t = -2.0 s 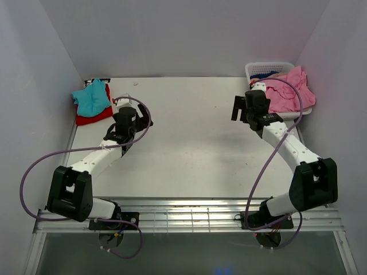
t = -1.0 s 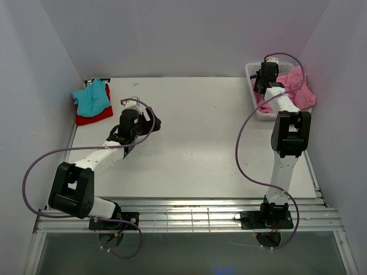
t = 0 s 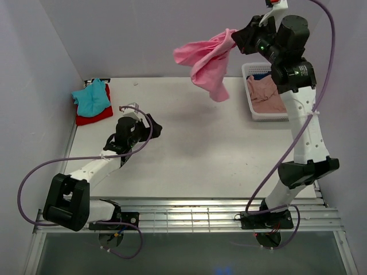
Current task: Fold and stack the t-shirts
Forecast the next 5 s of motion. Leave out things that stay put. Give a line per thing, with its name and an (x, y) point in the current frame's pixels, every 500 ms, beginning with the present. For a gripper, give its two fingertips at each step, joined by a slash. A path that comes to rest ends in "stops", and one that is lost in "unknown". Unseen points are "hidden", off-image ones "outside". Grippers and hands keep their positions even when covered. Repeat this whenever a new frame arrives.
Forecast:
pink t-shirt: (206, 62) (203, 131) (206, 137) (206, 141) (201, 142) (199, 142) (198, 143) (197, 143) (196, 144) (194, 140) (148, 113)
robot's left gripper: (147, 130)/(161, 127) (140, 129)/(155, 125) (135, 133)/(149, 128) (131, 135)/(146, 128) (131, 135)/(146, 128) (130, 138)/(144, 130) (130, 137)/(144, 130) (129, 139)/(144, 131) (129, 140)/(143, 132) (118, 141)/(131, 130) (110, 144)/(121, 131)
robot's right gripper: (234, 34)/(234, 34) (234, 113)/(234, 113) (223, 135)/(234, 134) (181, 137)/(188, 133) (167, 148)/(173, 143) (158, 149)/(164, 142) (158, 154)/(164, 148) (157, 162)/(164, 154) (157, 160)/(157, 159) (155, 130)/(155, 130) (194, 79)/(194, 79)

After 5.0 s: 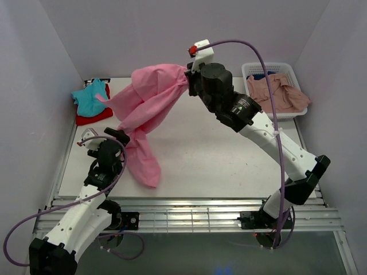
pink t-shirt: (146, 111) (183, 145) (186, 146) (186, 146) (186, 146) (186, 146) (186, 146) (186, 146) (186, 146) (188, 142) (189, 144)
robot's left gripper: (110, 144)/(121, 131) (113, 144)/(125, 132) (123, 142)/(138, 134) (134, 117)/(147, 114) (134, 112)/(148, 112) (134, 115)/(147, 114) (133, 115)/(147, 114) (133, 115)/(147, 114) (132, 115)/(146, 114) (142, 110)/(155, 110) (142, 116)/(154, 117)
robot's right gripper: (189, 75)/(189, 75) (241, 134)/(242, 134) (204, 114)/(216, 110) (182, 116)/(191, 111) (173, 127)/(181, 123) (167, 129)/(174, 124) (169, 128)/(176, 124) (171, 130)/(177, 126) (176, 130)/(176, 130) (207, 100)/(207, 100) (218, 113)/(218, 113)

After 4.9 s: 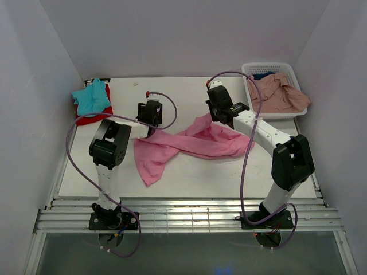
pink t-shirt: (189, 144) (190, 142) (190, 139) (197, 119) (206, 89) (205, 125) (202, 135) (199, 139) stops
robot's left gripper: (143, 115)/(155, 116) (141, 122)/(150, 122) (144, 124)/(144, 124) (142, 81)/(142, 81) (118, 56)/(118, 56) (125, 112)/(126, 112) (138, 110)/(139, 110) (165, 124)/(172, 123) (167, 123)/(174, 123) (167, 126)/(174, 125) (172, 125)/(173, 125)
robot's right gripper: (218, 114)/(218, 114) (220, 113)/(220, 113) (222, 114)/(222, 114) (251, 71)/(251, 71) (278, 47)/(278, 47) (272, 66)/(272, 66) (268, 73)/(268, 73) (263, 86)/(263, 86) (259, 90)/(259, 90) stops

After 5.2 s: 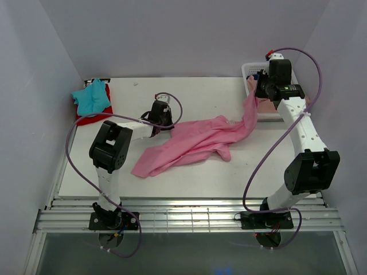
pink t-shirt: (198, 140) (196, 128) (194, 112) (198, 114) (209, 147) (201, 153) (192, 155) (188, 152) (182, 145) stops
robot's left gripper: (173, 125)/(173, 125) (153, 77)/(153, 77) (132, 68)/(132, 68) (106, 74)/(106, 74) (99, 88)/(99, 88) (132, 89)/(132, 89) (140, 108)/(140, 108) (131, 102)/(131, 102) (124, 100)/(124, 100) (118, 96)/(130, 93) (147, 89)/(147, 89)
robot's right gripper: (257, 91)/(257, 91) (252, 78)/(252, 78) (255, 61)/(255, 61) (289, 52)/(289, 52) (316, 54)/(316, 54) (249, 50)/(249, 50) (225, 91)/(225, 91) (228, 88)/(228, 88) (227, 87)/(227, 87) (220, 91)/(232, 91) (226, 94)/(226, 94)

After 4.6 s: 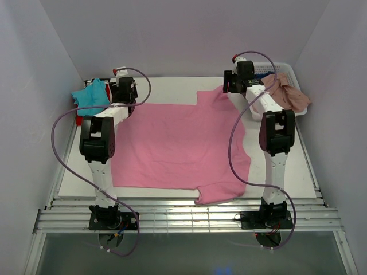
pink t-shirt: (182, 145) (182, 145) (183, 144) (183, 139) stops
robot's left gripper: (117, 94)/(129, 91) (160, 98)/(160, 98) (155, 109)/(155, 109) (149, 123)/(149, 123) (149, 117)/(149, 117) (148, 116)/(148, 116) (141, 95)/(143, 94) (120, 93)/(128, 91) (119, 99)/(127, 98) (119, 97)/(127, 96) (121, 96)/(126, 95)
robot's right gripper: (224, 89)/(234, 88) (225, 107)/(225, 107) (226, 118)/(226, 118) (224, 110)/(224, 110) (225, 108)/(225, 108) (232, 113)/(232, 113) (225, 89)/(233, 89) (221, 93)/(233, 92) (226, 97)/(237, 97) (225, 95)/(235, 97) (229, 96)/(229, 96)

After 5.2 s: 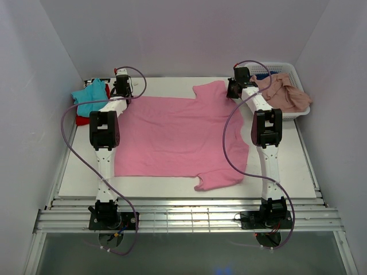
pink t-shirt: (181, 136) (180, 135) (179, 135) (178, 137) (178, 143) (178, 146) (178, 147) (178, 149) (178, 150) stops
robot's left gripper: (122, 95)/(125, 94) (122, 95)/(122, 95) (119, 85)/(119, 85) (120, 104)/(120, 104) (115, 104)/(115, 104) (113, 114)/(113, 114) (112, 122)/(112, 122) (112, 127)/(112, 127) (109, 132)/(109, 132) (107, 128)/(107, 128) (96, 134)/(105, 127)
robot's right gripper: (229, 96)/(229, 96) (228, 96)/(228, 96) (229, 86)/(229, 86) (231, 100)/(231, 100) (233, 102)/(233, 102) (231, 113)/(231, 113) (235, 117)/(235, 117) (236, 127)/(236, 127) (237, 134)/(237, 134) stops

